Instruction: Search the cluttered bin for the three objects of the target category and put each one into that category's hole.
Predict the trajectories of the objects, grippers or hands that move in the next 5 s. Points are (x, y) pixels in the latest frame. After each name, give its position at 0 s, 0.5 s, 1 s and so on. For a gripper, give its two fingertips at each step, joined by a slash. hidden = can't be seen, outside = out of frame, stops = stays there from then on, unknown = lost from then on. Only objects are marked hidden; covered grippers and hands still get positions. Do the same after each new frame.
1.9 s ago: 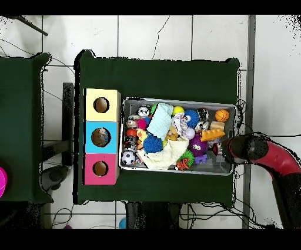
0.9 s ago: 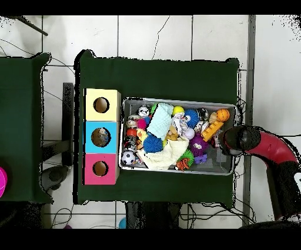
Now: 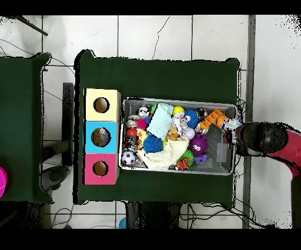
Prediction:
crumpled plastic wrapper: (231, 125) (249, 128) (244, 125) (240, 122) (235, 122) (228, 124) (220, 131) (207, 141) (192, 149) (180, 155) (173, 153)
small orange basketball: (221, 120) (217, 139) (218, 158) (219, 159) (219, 158) (219, 158) (219, 158) hidden hidden (219, 158) (219, 158)
gripper: (234, 136)/(242, 135) (245, 139)/(253, 139) (242, 137)/(250, 137) (237, 133)/(245, 133) (232, 133)/(240, 133) (225, 135)/(233, 135) (218, 143)/(227, 143) (206, 152)/(214, 153) (187, 161)/(195, 161) (178, 168)/(186, 169) (172, 165)/(180, 166)

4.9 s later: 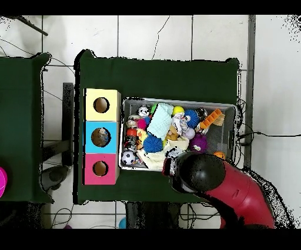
crumpled plastic wrapper: (175, 154) (163, 148) (151, 149) (140, 153) (132, 157) (123, 160) (115, 162) (111, 162) (109, 163) (106, 162) (104, 158)
gripper: (174, 166)/(182, 167) (161, 158)/(169, 159) (148, 157)/(156, 159) (138, 164)/(146, 166) (127, 169)/(135, 170) (116, 172)/(124, 174) (108, 171)/(116, 173) (104, 171)/(111, 174) (101, 173)/(108, 175) (98, 171)/(105, 174) (97, 171)/(103, 174)

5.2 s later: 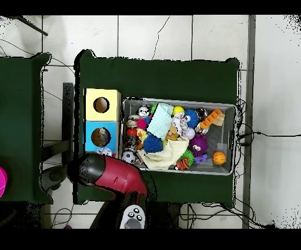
crumpled plastic wrapper: (104, 155) (106, 135) hidden hidden (109, 119) (103, 121) hidden hidden hidden hidden hidden
gripper: (97, 165)/(103, 168) (102, 144)/(107, 148) (111, 128)/(116, 132) (115, 125)/(118, 127) (101, 129)/(104, 130) (98, 132)/(101, 133) (112, 133)/(115, 135) (127, 141)/(129, 142) (121, 155)/(123, 157) (117, 161)/(119, 162) (117, 157)/(119, 158)

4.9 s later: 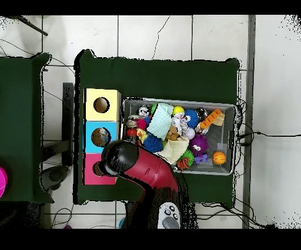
gripper: (117, 158)/(119, 160) (115, 149)/(117, 150) (111, 143)/(113, 144) (106, 142)/(108, 144) (100, 146)/(102, 147) (98, 155)/(100, 156) (95, 159)/(104, 164) (97, 159)/(106, 164) (100, 158)/(109, 164) (104, 161)/(113, 167) (114, 163)/(123, 168)

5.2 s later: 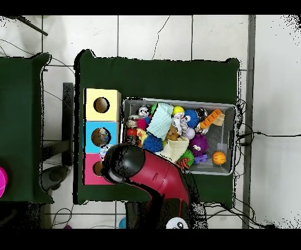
gripper: (119, 162)/(127, 168) (128, 164)/(136, 170) (134, 165)/(142, 170) (133, 165)/(140, 170) (128, 170)/(135, 175) (124, 174)/(132, 179) (123, 174)/(132, 180) (122, 176)/(131, 182) (119, 178)/(127, 183) stops

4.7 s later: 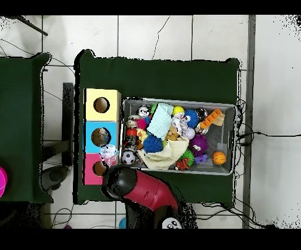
gripper: (117, 177)/(125, 182) (118, 176)/(126, 181) (119, 175)/(127, 181) (117, 175)/(125, 180) (113, 174)/(122, 179) (110, 173)/(119, 178) (110, 172)/(118, 177) (107, 168)/(115, 173) stops

